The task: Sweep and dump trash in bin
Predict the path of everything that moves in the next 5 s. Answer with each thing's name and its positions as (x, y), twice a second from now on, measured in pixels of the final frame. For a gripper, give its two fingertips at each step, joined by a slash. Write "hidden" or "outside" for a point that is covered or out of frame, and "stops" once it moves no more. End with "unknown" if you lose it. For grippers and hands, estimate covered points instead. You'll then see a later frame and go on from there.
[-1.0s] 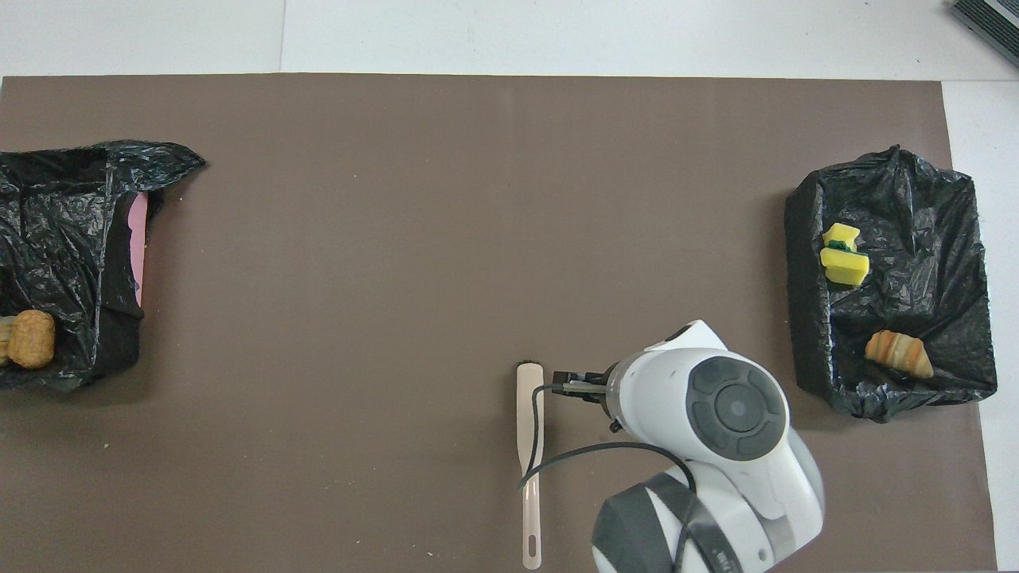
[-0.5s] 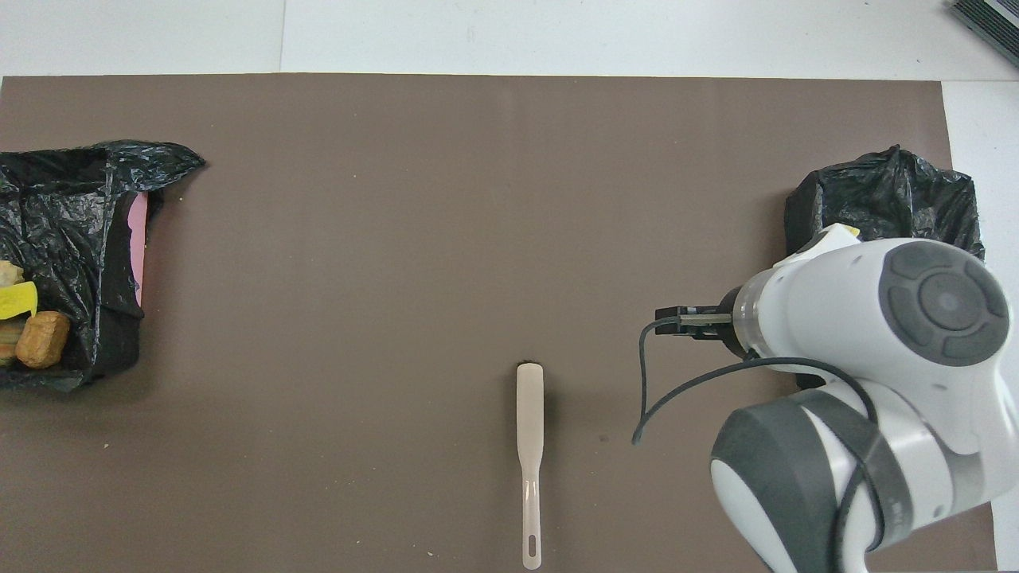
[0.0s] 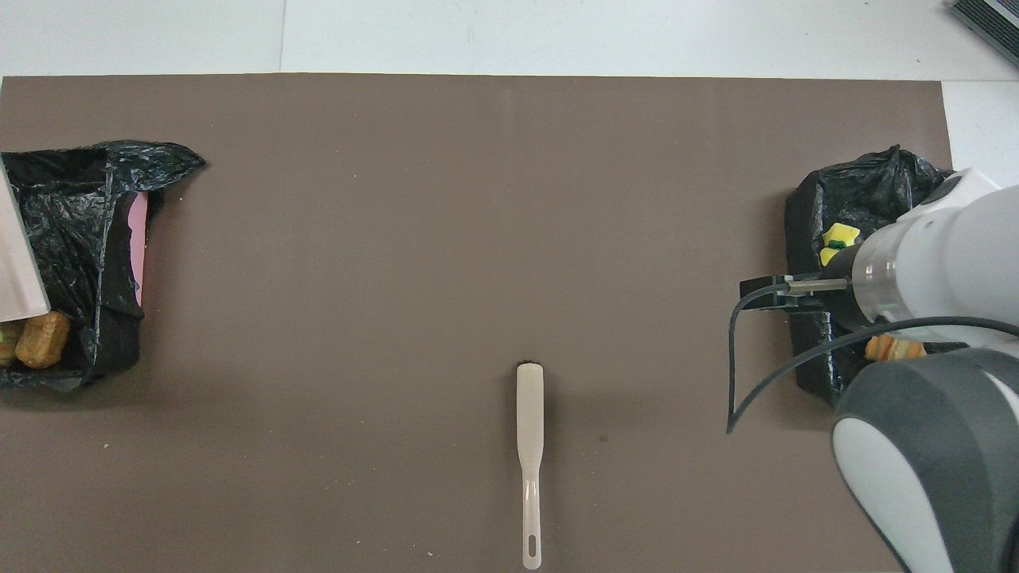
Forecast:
beige dustpan: (0, 255) (123, 215) (272, 200) (396, 190) (479, 181) (518, 184) stops
robot's left gripper: outside outside (238, 285)/(215, 277) (404, 277)/(382, 275) (501, 249)/(480, 252) (546, 258)/(526, 260) (541, 259)/(521, 260) (540, 240)/(485, 242) (411, 250)/(335, 249) (234, 292)/(143, 277) (109, 275)/(8, 263)
robot's right gripper: (839, 296)/(755, 296) (993, 285)/(900, 282) outside/(956, 285) outside/(971, 314) outside/(972, 322) stops

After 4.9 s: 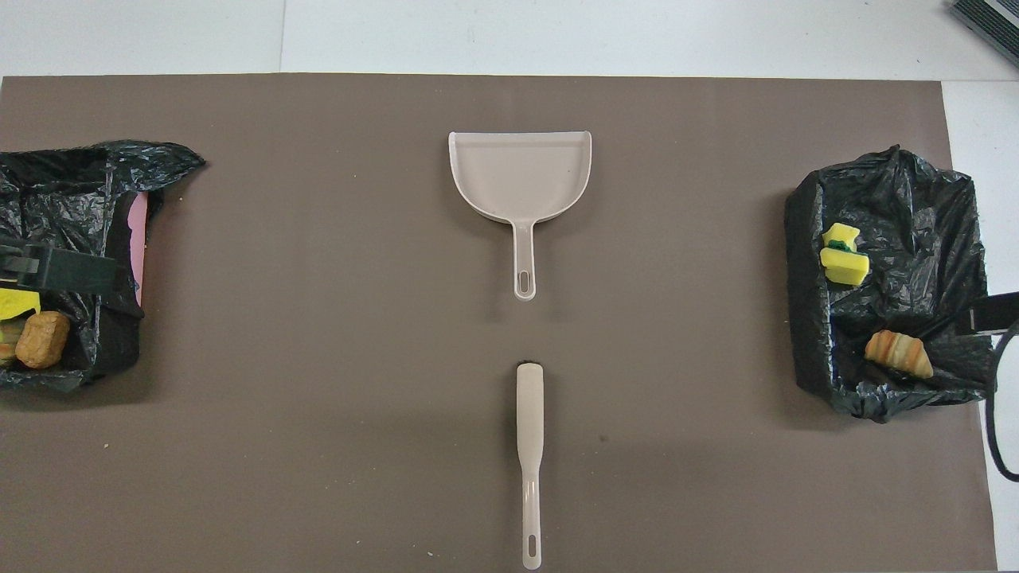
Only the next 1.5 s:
robot's left gripper: (112, 277)/(11, 265) (112, 293)/(11, 278) (109, 298)/(7, 284) (103, 298)/(1, 285)

